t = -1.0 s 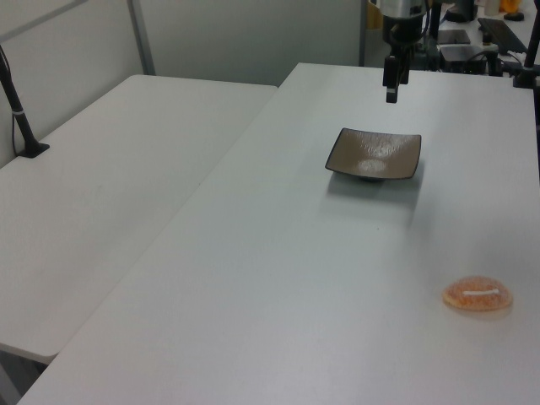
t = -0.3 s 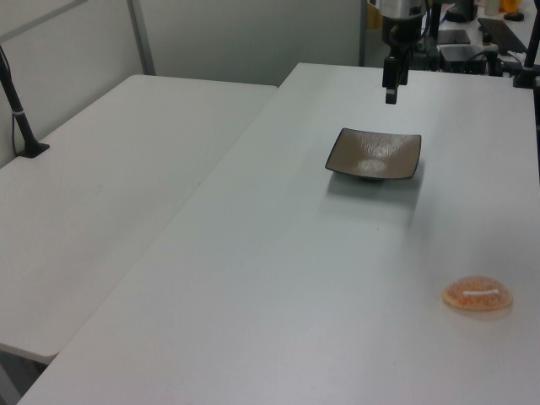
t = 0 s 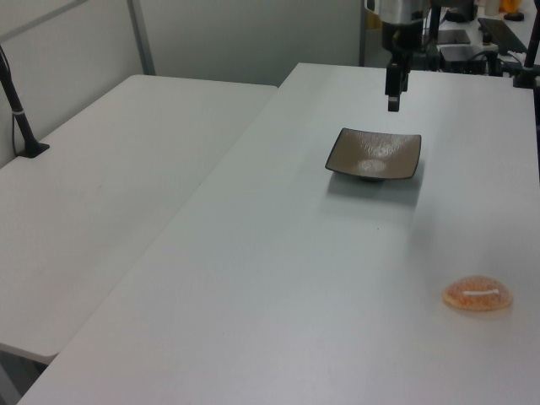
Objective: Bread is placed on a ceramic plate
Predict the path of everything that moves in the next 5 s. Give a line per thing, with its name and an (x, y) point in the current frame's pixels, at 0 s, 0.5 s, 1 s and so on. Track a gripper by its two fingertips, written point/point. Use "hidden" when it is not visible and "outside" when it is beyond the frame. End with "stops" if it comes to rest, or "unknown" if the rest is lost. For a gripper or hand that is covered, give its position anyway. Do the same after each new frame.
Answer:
oval bread roll: (478, 294) (478, 294) (478, 294) (478, 294) (478, 294) (478, 294) (479, 296) (452, 266) (409, 206) (383, 158) (373, 148)
gripper: (402, 92)/(394, 110) (434, 128)/(436, 151) (465, 180)/(478, 207) (472, 226)/(492, 255) (461, 260)/(480, 291) (469, 278)/(488, 307) (476, 292)/(483, 301) (453, 267)/(458, 275) (405, 198)/(404, 205) (386, 144)/(384, 149) (373, 139)/(369, 144)

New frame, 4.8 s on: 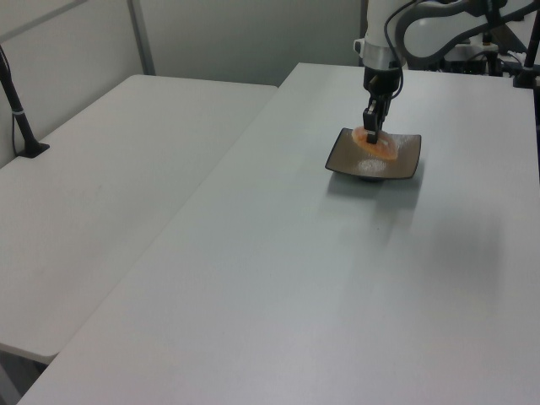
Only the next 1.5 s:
oval bread roll: (375, 143) (370, 157) (375, 156) (378, 150)
gripper: (377, 136)/(374, 141) (369, 148)/(362, 158) (372, 142)/(361, 160) (372, 135)/(360, 153)

